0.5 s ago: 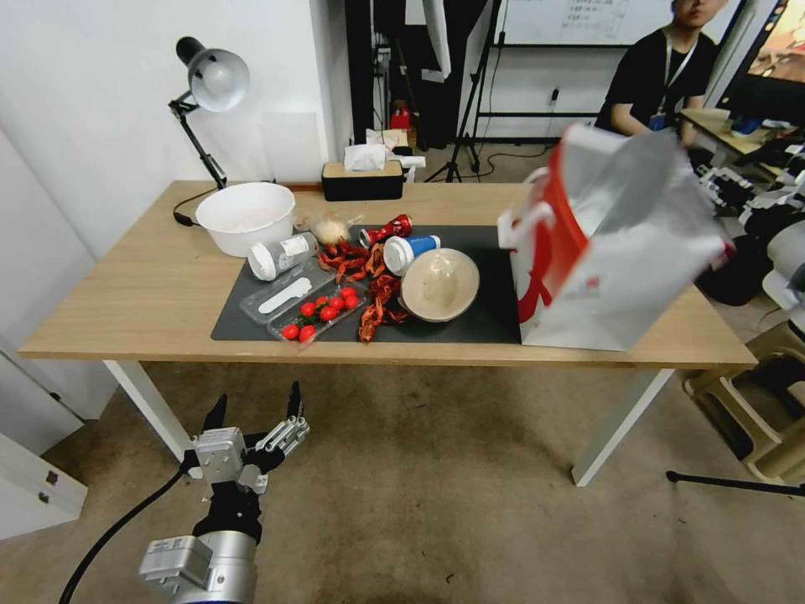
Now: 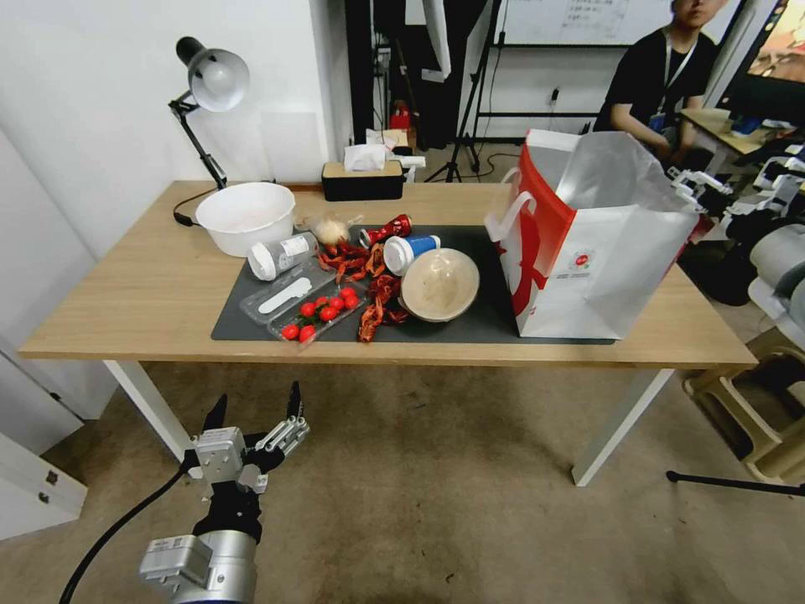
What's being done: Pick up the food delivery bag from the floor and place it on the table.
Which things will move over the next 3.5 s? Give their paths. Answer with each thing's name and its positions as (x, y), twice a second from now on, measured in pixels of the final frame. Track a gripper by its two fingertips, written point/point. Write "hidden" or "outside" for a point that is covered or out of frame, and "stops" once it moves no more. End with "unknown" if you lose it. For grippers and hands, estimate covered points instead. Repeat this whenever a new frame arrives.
robot's left gripper: (230, 395)/(298, 383) (225, 393)/(294, 380) (216, 390)/(287, 376) (213, 386)/(285, 373) (226, 394)/(294, 385) stops
robot's right gripper: (708, 184)/(666, 160) (698, 166)/(648, 158) (667, 182)/(609, 195) (646, 269)/(583, 282) (654, 356)/(590, 358) (655, 373)/(592, 371) (647, 381)/(585, 380) (646, 381)/(585, 380)

